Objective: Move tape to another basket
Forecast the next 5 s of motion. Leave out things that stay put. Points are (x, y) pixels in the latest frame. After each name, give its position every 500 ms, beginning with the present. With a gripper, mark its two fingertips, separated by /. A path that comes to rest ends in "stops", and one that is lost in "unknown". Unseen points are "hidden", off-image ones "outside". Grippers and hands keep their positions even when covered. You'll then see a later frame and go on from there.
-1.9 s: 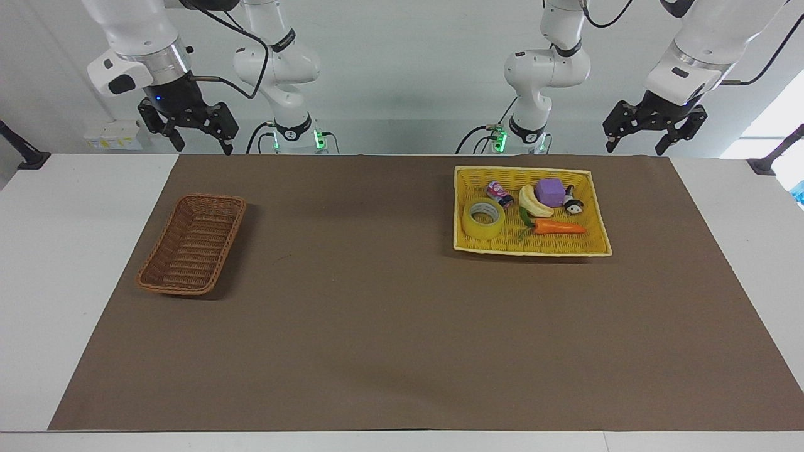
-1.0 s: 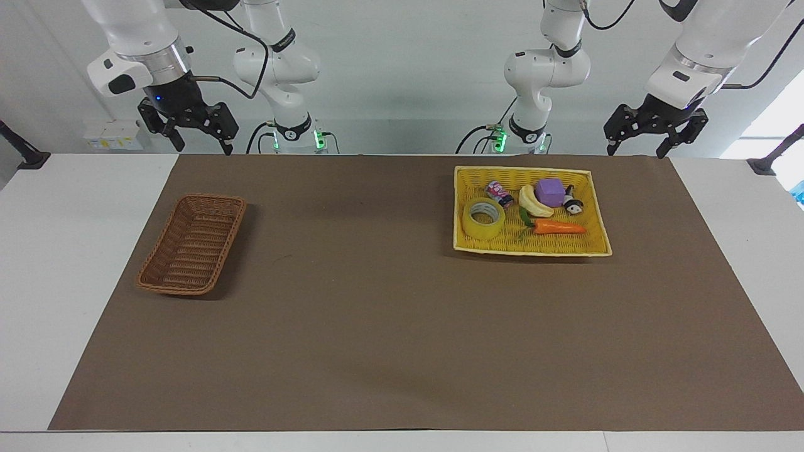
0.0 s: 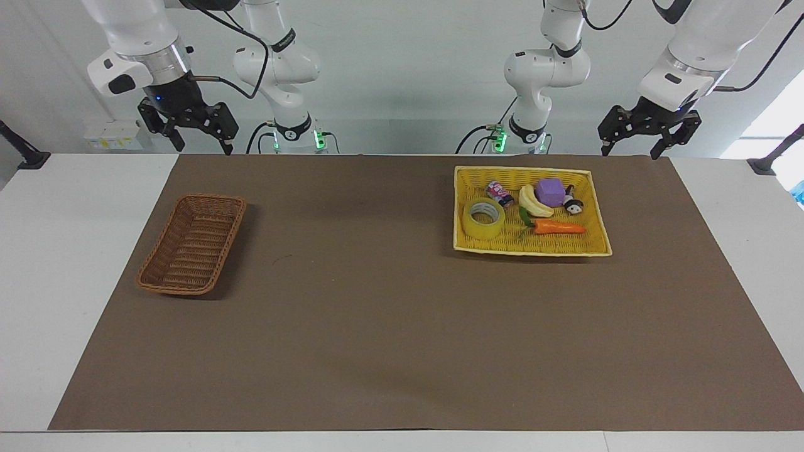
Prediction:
yellow tape roll: (484, 218) (484, 218) (484, 218) (484, 218) (484, 218) (484, 218) (482, 222) (497, 213) (454, 196) (403, 194) (376, 203)
robot's left gripper: (607, 153)/(653, 155) (562, 149)/(607, 150) (518, 165)/(561, 164) (508, 196)/(545, 195) (491, 219)/(523, 219) (481, 225)/(511, 225) (493, 228)/(501, 228) (508, 222)/(516, 221) (473, 203)/(481, 202) (404, 199)/(412, 198) (384, 208)/(391, 207)
robot's right gripper: (183, 148)/(228, 151) (183, 148)/(228, 151) (183, 148)/(228, 151) (183, 148)/(228, 151) (183, 148)/(228, 151) (183, 148)/(228, 151) (183, 148)/(228, 151) (183, 148)/(228, 151) (188, 136)/(233, 140) (240, 159)/(279, 154) (292, 201)/(322, 196)

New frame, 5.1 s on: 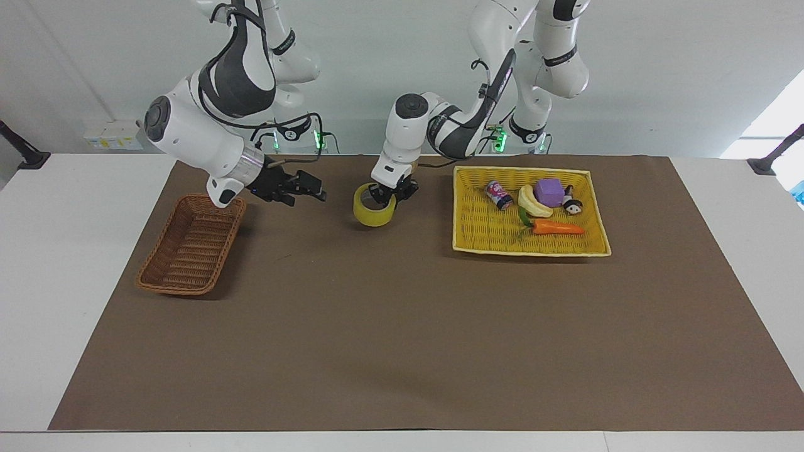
yellow tape roll: (374, 205) (369, 214) (356, 208) (347, 201) (344, 200) (343, 208) (319, 210) (251, 221) (192, 223) (162, 237) (177, 241)
robot's left gripper: (384, 210)/(391, 209) (378, 221)/(385, 221) (365, 215)/(371, 215) (354, 208)/(360, 207) (352, 206)/(358, 206) (344, 204)/(361, 203) (354, 192)/(382, 191) (424, 203)/(453, 201) (508, 224)/(539, 220) (581, 204)/(620, 202) (608, 174)/(653, 174)
robot's right gripper: (294, 202)/(323, 197) (301, 201)/(329, 196) (311, 207)/(337, 197) (315, 207)/(339, 196) (321, 204)/(337, 196) (321, 204)/(335, 198) (297, 207)/(310, 201) (228, 216)/(243, 211) (168, 218)/(186, 211) (140, 233)/(162, 224) (157, 236)/(178, 227)

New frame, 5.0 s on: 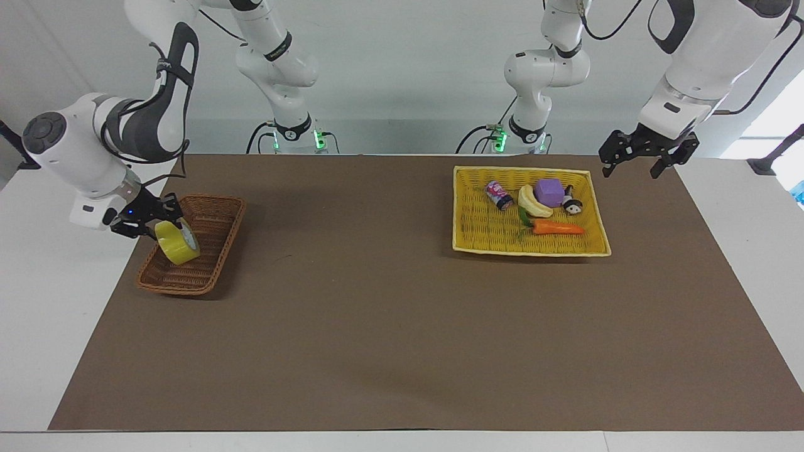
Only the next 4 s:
yellow tape roll: (177, 241) (196, 235) stops
robot's left gripper: (609, 174)/(653, 174) (609, 176)/(654, 177) (611, 176)/(656, 177) (614, 172)/(660, 172) (621, 158)/(668, 158) stops
robot's right gripper: (157, 236)/(179, 227) (175, 229)/(201, 219) (174, 229)/(212, 218) (191, 221)/(232, 222) (195, 183)/(236, 189) (177, 138)/(218, 145) (187, 123)/(229, 129) (198, 123)/(240, 129) (188, 128)/(231, 135)

